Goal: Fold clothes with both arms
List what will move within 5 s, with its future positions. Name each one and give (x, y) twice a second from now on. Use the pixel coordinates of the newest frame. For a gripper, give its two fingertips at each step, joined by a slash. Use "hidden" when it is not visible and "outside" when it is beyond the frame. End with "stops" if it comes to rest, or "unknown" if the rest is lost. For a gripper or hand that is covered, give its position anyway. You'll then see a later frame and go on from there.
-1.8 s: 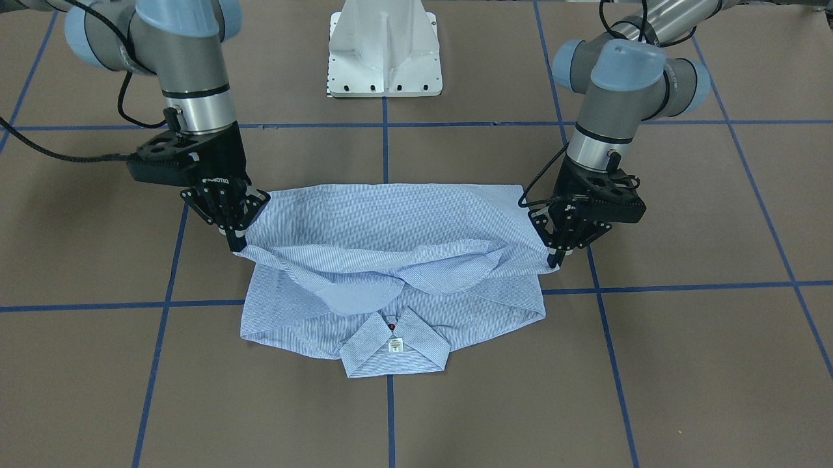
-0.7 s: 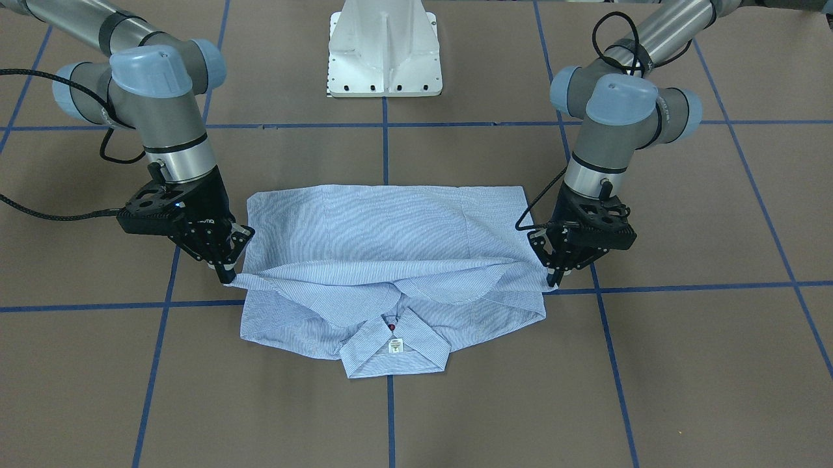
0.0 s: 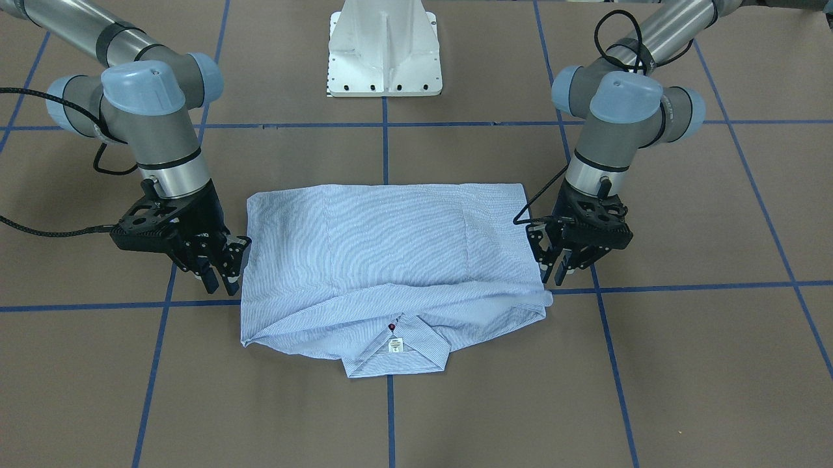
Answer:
light blue striped shirt: (394, 270) (394, 270) (394, 270) (394, 270) (394, 270) (394, 270) (418, 283) (449, 301) (466, 315) (467, 325) (469, 333)
robot's left gripper: (555, 282)/(545, 281) (570, 253)/(525, 239) (553, 209)/(514, 194) (531, 199)/(498, 188) (525, 202)/(506, 195) (515, 197)/(515, 197) (539, 214)/(539, 214) (603, 306)/(603, 306) (607, 408)/(606, 408) (604, 431)/(592, 430) (642, 376)/(587, 361)
robot's right gripper: (232, 293)/(217, 292) (237, 283)/(189, 279) (233, 283)/(184, 279) (233, 282)/(185, 279) (232, 284)/(183, 280) (233, 284)/(184, 280) (235, 283)/(186, 279) (236, 283)/(187, 279) (238, 282)/(189, 278) (251, 277)/(202, 274) (307, 256)/(262, 248)

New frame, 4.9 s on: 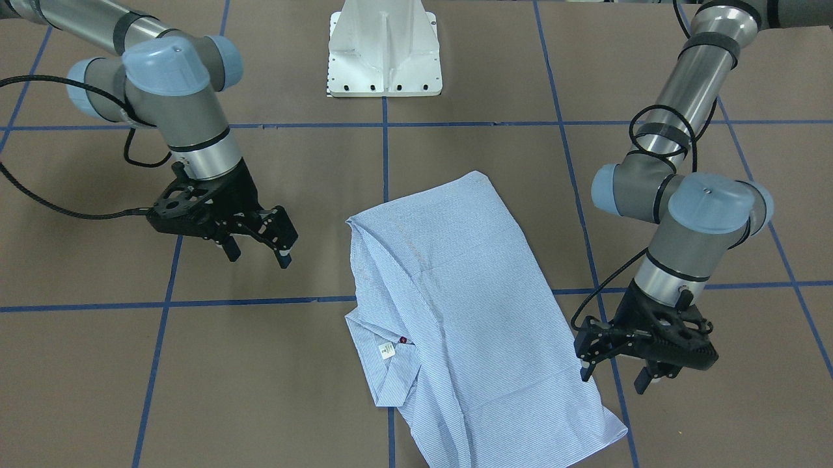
light blue striped shirt: (469, 333) (469, 333) (469, 333) (469, 333) (469, 333) (469, 333) (469, 333) (468, 332) (457, 324) (447, 315) (438, 303)
robot's left gripper: (631, 392)/(588, 381) (646, 363)/(590, 348) (646, 361)/(590, 345) (646, 358)/(591, 343) (646, 357)/(591, 342) (646, 357)/(591, 342) (645, 357)/(591, 342) (644, 356)/(589, 341) (643, 356)/(589, 341) (640, 355)/(586, 339) (571, 299)/(523, 283)
robot's right gripper: (285, 266)/(238, 260) (345, 232)/(307, 219) (357, 224)/(327, 206) (372, 234)/(344, 215) (373, 230)/(347, 213) (373, 233)/(349, 217) (380, 236)/(360, 223) (379, 236)/(368, 229) (368, 234)/(367, 233) (346, 198)/(345, 198) (350, 166)/(349, 165)

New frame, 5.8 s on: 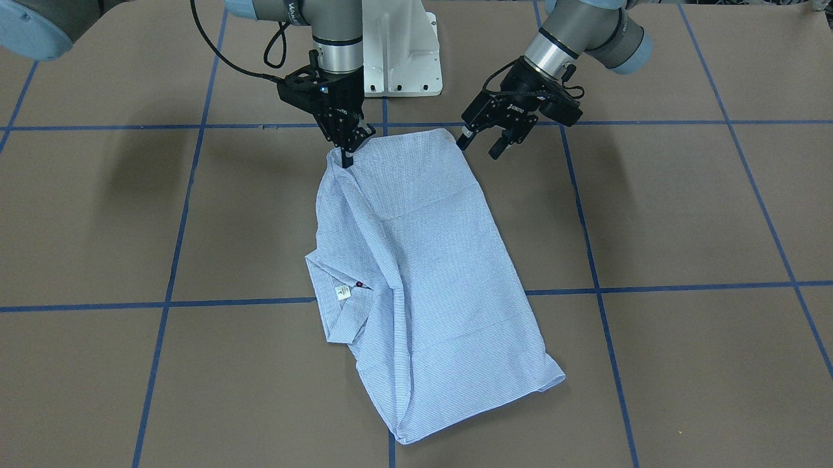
light blue striped shirt: (423, 283) (423, 283) (423, 283) (423, 283) (423, 283) (419, 271) (405, 229) (391, 187) (392, 194) (396, 213) (401, 233)
robot's left gripper: (490, 158)/(460, 150) (475, 151)/(448, 148) (468, 145)/(441, 143) (459, 143)/(435, 141) (447, 142)/(429, 140) (437, 139)/(436, 139) (434, 101)/(434, 101) (438, 51)/(437, 51) (454, 115)/(453, 115) (460, 180)/(460, 180) (472, 220)/(472, 220)
robot's right gripper: (346, 167)/(345, 167) (345, 169)/(344, 168) (344, 169)/(343, 168) (344, 169)/(343, 168) (344, 169)/(343, 168) (341, 170)/(340, 170) (331, 143)/(329, 143) (309, 81)/(307, 81) (313, 110)/(311, 110) (327, 169)/(325, 168) (352, 240)/(350, 239)

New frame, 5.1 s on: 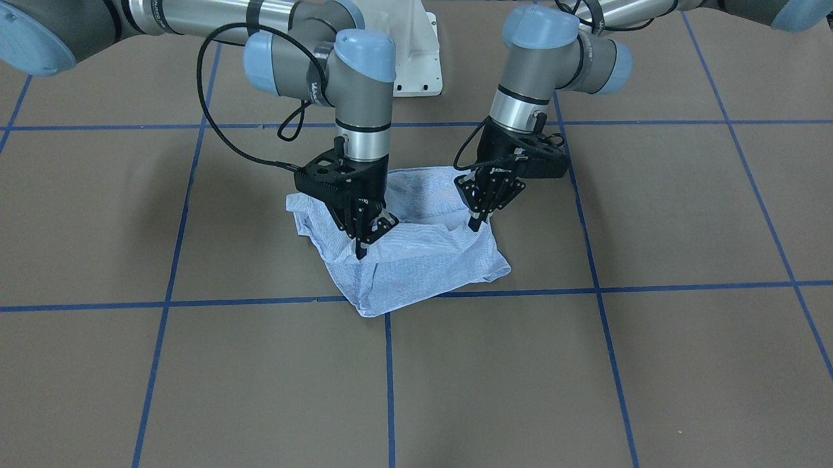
robot's left gripper: (475, 230)/(475, 230) (490, 247)/(480, 248) (517, 233)/(474, 226) (594, 210)/(543, 193) (741, 202)/(681, 181) (790, 191)/(733, 174) (813, 195)/(758, 184) outside/(816, 156) outside outside outside
robot's right gripper: (358, 257)/(357, 256) (362, 281)/(359, 280) (369, 292)/(332, 278) (273, 279)/(219, 266) (70, 256)/(3, 258) outside outside outside outside stops

